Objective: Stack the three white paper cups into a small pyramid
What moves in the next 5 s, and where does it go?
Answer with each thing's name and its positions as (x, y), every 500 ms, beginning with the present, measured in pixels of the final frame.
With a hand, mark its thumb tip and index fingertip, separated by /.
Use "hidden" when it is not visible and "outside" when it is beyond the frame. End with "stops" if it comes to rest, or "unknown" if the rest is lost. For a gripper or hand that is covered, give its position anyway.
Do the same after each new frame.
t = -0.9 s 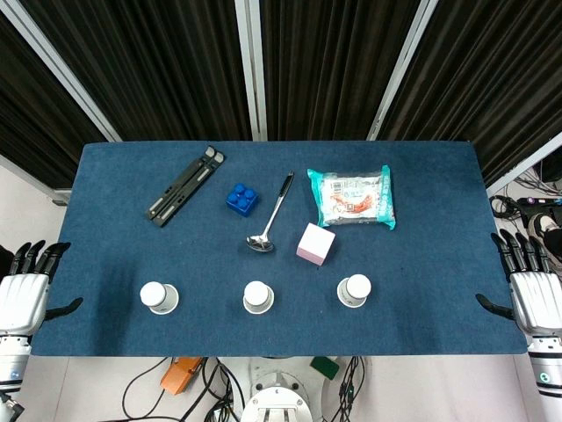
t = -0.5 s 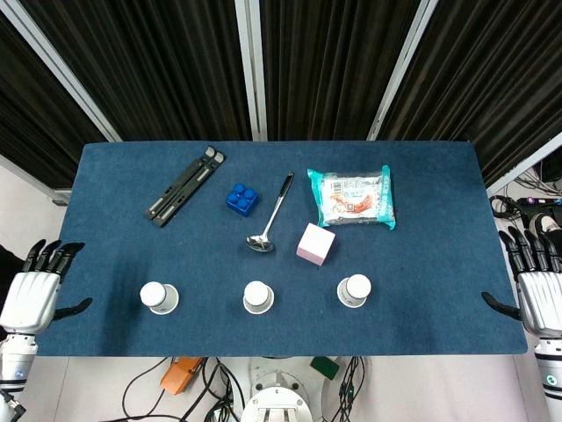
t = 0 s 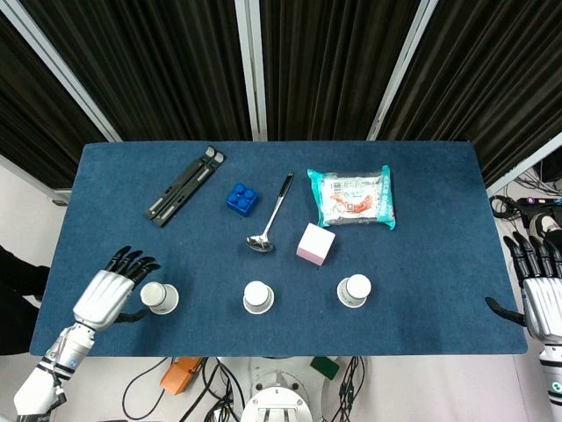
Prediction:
white paper cup: (159, 297) (159, 297) (169, 295) (199, 292) (221, 292) (234, 294) stops
white paper cup: (354, 291) (354, 291) (354, 291) (354, 291) (354, 291) (354, 291) (354, 291) (354, 291) (354, 292) (349, 288) (289, 285)
left robot hand: (148, 311)/(160, 266) (155, 310)/(166, 274) (162, 305)/(173, 276) (191, 303)/(205, 275) (214, 303)/(230, 276) (229, 303)/(245, 276) (224, 308)/(246, 274) (196, 295)/(212, 252) (169, 291)/(177, 245) (143, 291)/(146, 244) (122, 296)/(121, 248)
right robot hand: (486, 298)/(504, 236) (485, 298)/(503, 237) (483, 298)/(501, 238) (484, 299)/(502, 239) (487, 300)/(506, 240) (489, 301)/(509, 241) (474, 304)/(486, 242) (411, 308)/(395, 253) (380, 304)/(361, 264) (364, 298)/(347, 267) (305, 292)/(282, 261)

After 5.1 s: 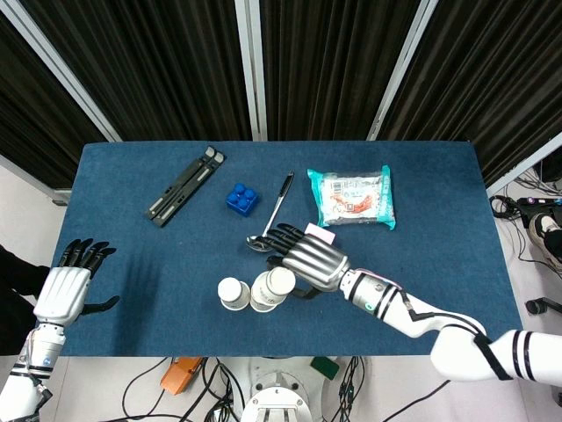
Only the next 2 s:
white paper cup: (274, 285) (246, 288) stops
left robot hand: (119, 297)/(116, 250) (115, 300)/(111, 252) (114, 300)/(108, 252) (110, 298)/(104, 250) (108, 295)/(102, 248)
right robot hand: (291, 291)/(267, 260) (257, 294)/(230, 265) (254, 294)/(220, 262) (309, 277)/(279, 233) (386, 260)/(371, 205)

